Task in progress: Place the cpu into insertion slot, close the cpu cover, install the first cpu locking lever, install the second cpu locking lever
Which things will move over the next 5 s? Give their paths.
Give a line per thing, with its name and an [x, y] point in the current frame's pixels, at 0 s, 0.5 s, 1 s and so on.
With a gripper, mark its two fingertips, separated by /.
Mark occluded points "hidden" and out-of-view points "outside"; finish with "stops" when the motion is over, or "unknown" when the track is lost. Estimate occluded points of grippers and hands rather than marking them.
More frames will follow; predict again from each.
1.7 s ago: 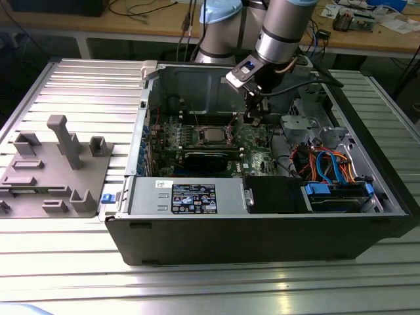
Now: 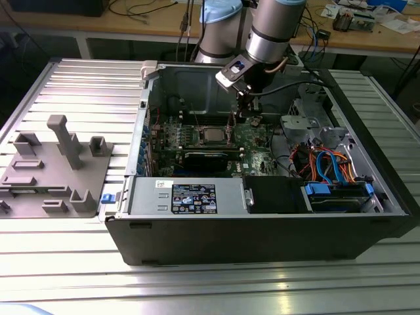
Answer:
metal CPU socket cover: [230, 126] [228, 126] [222, 129] [214, 134] stops
gripper: [239, 121]/[239, 121] [237, 121]/[237, 121] [234, 121]/[234, 121] [232, 121]/[232, 121] [231, 121]/[231, 121] [229, 121]/[229, 121] [228, 121]/[228, 121] [227, 121]/[227, 121] [226, 121]/[226, 121] stops

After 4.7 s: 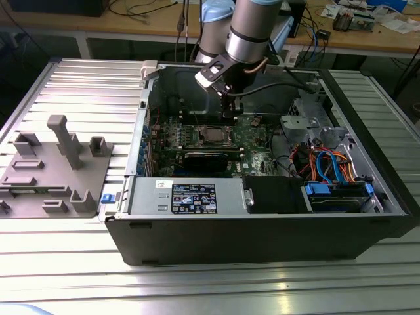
gripper: [224, 122]/[224, 121] [223, 122]/[223, 121] [221, 122]/[221, 121] [220, 122]/[220, 121] [218, 122]/[218, 121] [217, 122]/[217, 121] [215, 122]/[215, 121] [213, 122]/[213, 121] [212, 122]/[212, 121] stops

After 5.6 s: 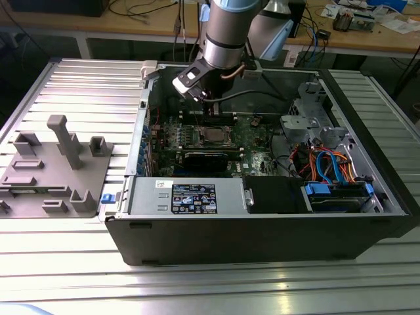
gripper: [206, 126]/[206, 126] [206, 128]/[206, 128] [206, 130]/[206, 130] [205, 132]/[205, 132] [205, 133]/[205, 133] [206, 133]/[205, 133] [207, 133]/[207, 133] [209, 133]/[209, 133] [211, 133]/[211, 133] [213, 133]/[213, 133] [214, 133]/[214, 133]

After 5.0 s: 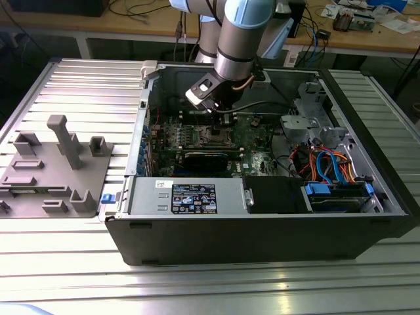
gripper: [214, 133]/[214, 133] [217, 133]/[217, 133] [217, 132]/[217, 132] [217, 130]/[217, 130] [217, 129]/[217, 129] [218, 128]/[217, 128] [218, 127]/[218, 126] [218, 125]/[218, 125] stops

